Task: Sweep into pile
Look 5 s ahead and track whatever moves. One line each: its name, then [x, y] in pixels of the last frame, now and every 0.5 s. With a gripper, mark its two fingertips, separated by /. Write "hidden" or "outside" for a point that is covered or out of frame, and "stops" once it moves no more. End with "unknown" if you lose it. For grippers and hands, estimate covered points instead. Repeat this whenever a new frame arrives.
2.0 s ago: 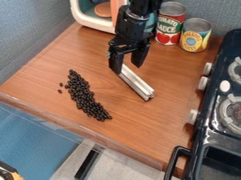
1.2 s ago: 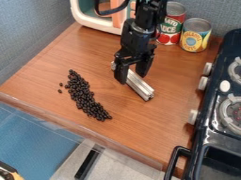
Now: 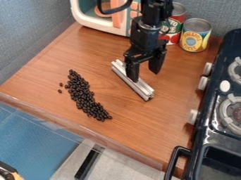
silver metal bar: [133, 80] [133, 80] [133, 80] [139, 85] [141, 86] [136, 84] [130, 81] [128, 101] [129, 114] [133, 115] [133, 118]
robot gripper: [134, 81]/[155, 73] [128, 79]/[147, 72] [123, 84]/[140, 78] [131, 89]/[145, 82] [135, 92]/[144, 84] [132, 91]/[136, 82] [129, 91]/[128, 80] [129, 112]/[126, 100] [131, 125]/[127, 113] [135, 126]/[131, 114] [135, 128]/[132, 117]

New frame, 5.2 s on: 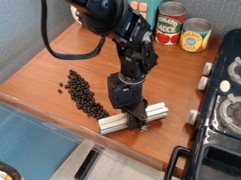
silver metal bar: [133, 119] [128, 120] [122, 118] [119, 116] [117, 114] [112, 108] [105, 101] [96, 95] [91, 89] [89, 85] [87, 80]
dark coffee beans: [85, 96] [85, 96] [85, 96] [85, 95] [85, 95] [84, 93] [80, 91] [75, 88] [71, 85] [69, 81] [68, 78]
robot gripper: [135, 129]/[132, 118] [130, 130]/[127, 119] [124, 129]/[121, 117] [121, 127]/[117, 116] [118, 124]/[115, 113] [114, 117]/[111, 107] [106, 110]/[103, 100] [97, 103]/[94, 93] [93, 97]/[90, 88] [91, 93]/[88, 83] [88, 88]/[86, 78]

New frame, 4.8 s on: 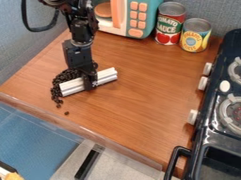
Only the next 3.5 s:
silver metal bar: [88, 82] [85, 77] [80, 71] [77, 68] [77, 61] [86, 52] [105, 60] [117, 83]
dark coffee beans: [69, 79] [66, 75] [63, 72] [62, 72] stops
robot gripper: [90, 90]/[87, 80] [86, 84]/[84, 75] [82, 79]/[79, 70] [79, 76]/[76, 67] [79, 69]/[76, 60] [89, 62]/[86, 52] [107, 70]/[104, 60] [119, 91]/[116, 82]

